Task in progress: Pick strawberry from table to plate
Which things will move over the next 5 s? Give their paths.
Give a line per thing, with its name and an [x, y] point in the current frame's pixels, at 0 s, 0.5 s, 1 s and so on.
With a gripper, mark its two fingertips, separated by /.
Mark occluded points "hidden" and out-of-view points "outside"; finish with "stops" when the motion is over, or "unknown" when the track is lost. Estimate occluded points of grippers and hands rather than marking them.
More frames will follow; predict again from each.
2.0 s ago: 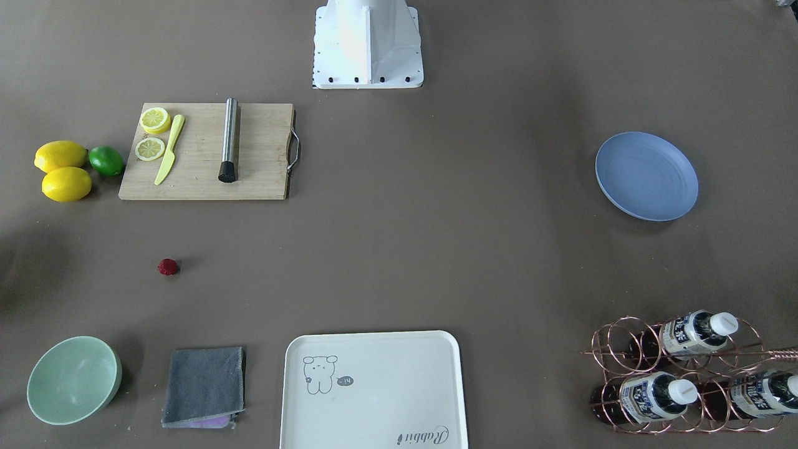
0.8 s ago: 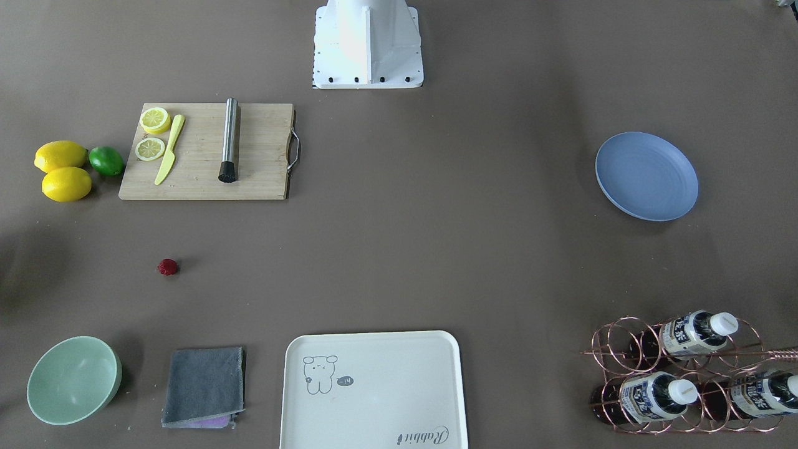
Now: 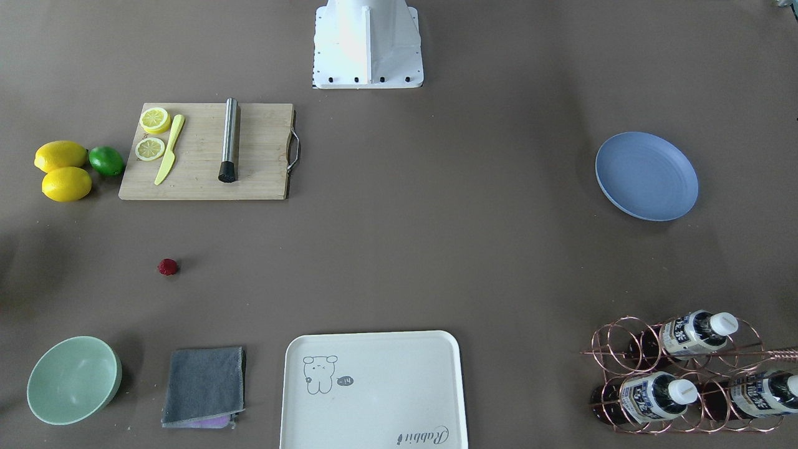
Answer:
blue plate: [646, 176] [646, 176] [646, 176] [646, 176] [646, 176] [646, 176] [637, 176] [621, 176] [605, 176] [548, 181] [488, 186]
robot's left gripper: outside outside/[797, 126] [794, 155]/[753, 149] [751, 178]/[714, 173] [720, 184]/[686, 179] [710, 184]/[681, 180] [699, 184]/[680, 181] [687, 183]/[686, 183] [658, 177]/[657, 177] [602, 184]/[601, 183] [527, 185]/[526, 185]
robot's right gripper: outside outside outside outside outside outside outside outside [62, 197]/[8, 212] [134, 223]/[82, 239] [173, 258]/[128, 272]

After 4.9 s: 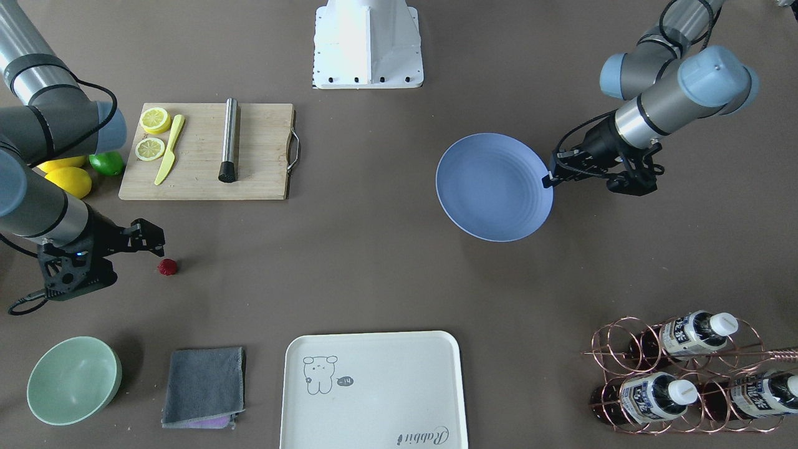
blue plate: [494, 187] [460, 181] [426, 176] [400, 173] [385, 175] [373, 182] [362, 188] stops
red strawberry: [168, 267] [168, 267] [168, 267] [171, 266] [198, 252] [248, 224] [299, 195] [325, 187] [350, 179] [369, 173] [369, 173]
robot's left gripper: [538, 186]/[537, 185] [493, 177]/[491, 177] [469, 169]/[468, 169] [452, 167]/[451, 167] [435, 173]/[434, 172] [421, 178]/[419, 178] [413, 182]/[409, 182] [448, 188]/[412, 188] [496, 195]/[459, 194] [513, 198]/[476, 197] [534, 192]/[496, 190]
robot's right gripper: [166, 255]/[120, 270] [185, 261]/[145, 273] [187, 263]/[153, 273] [183, 266]/[167, 271] [199, 266]/[183, 271] [246, 240]/[231, 245] [311, 195]/[296, 200] [348, 175]/[334, 178] [362, 169]/[349, 172] [372, 174]/[355, 178] [348, 184]/[305, 191]

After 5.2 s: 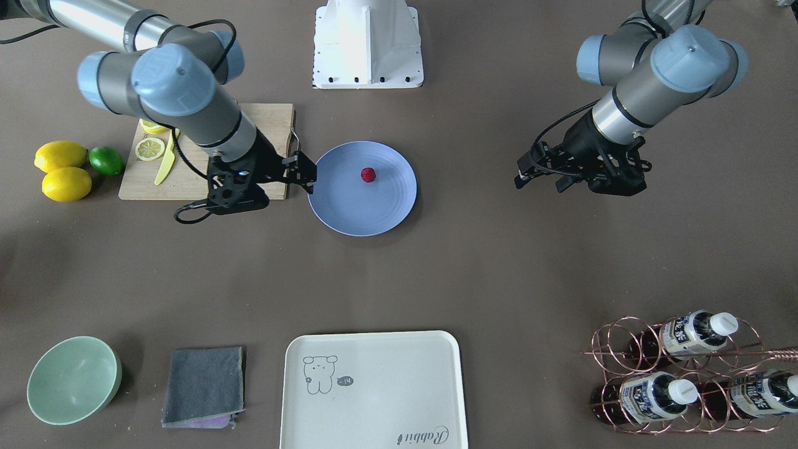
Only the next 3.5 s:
robot's left gripper: [555, 190]/[517, 186] [644, 187]/[606, 179] [720, 172]/[683, 162] [765, 160]/[728, 149] outside/[793, 145] outside stops
robot's right gripper: [312, 191]/[267, 198] [157, 207]/[104, 219] outside outside outside stops

